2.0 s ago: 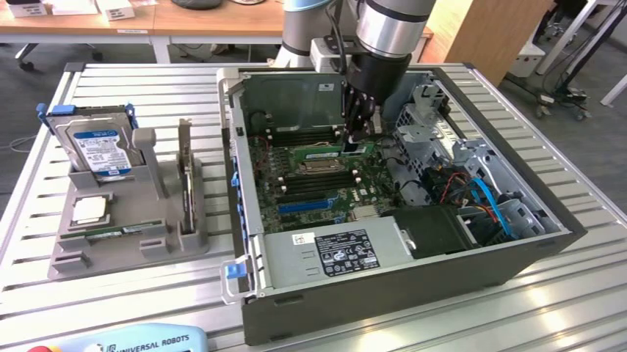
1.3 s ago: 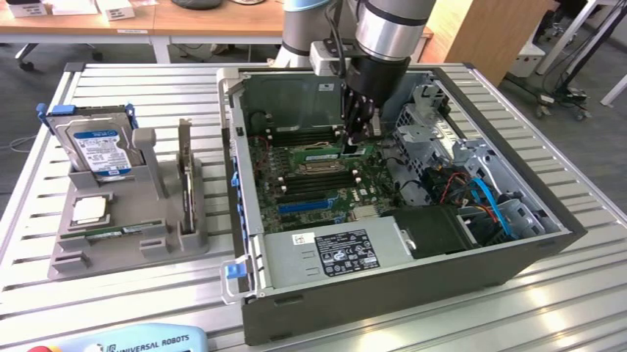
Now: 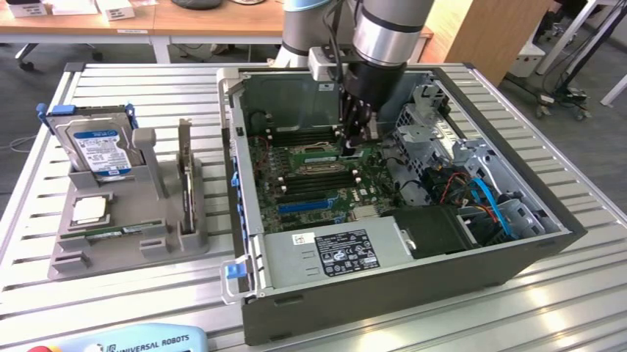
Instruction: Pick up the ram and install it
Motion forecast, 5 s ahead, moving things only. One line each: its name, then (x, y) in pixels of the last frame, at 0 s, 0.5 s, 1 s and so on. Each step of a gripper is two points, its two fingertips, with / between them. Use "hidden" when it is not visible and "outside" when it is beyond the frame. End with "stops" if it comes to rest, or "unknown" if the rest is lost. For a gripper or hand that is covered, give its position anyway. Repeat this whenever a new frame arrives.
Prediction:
green RAM stick: (330, 156) (330, 158) (329, 160) (328, 163) (327, 165) stops
gripper: (345, 153)/(345, 153) (344, 152)/(345, 153) (343, 155)/(344, 156) (343, 159)/(343, 160) (342, 162)/(342, 162) stops

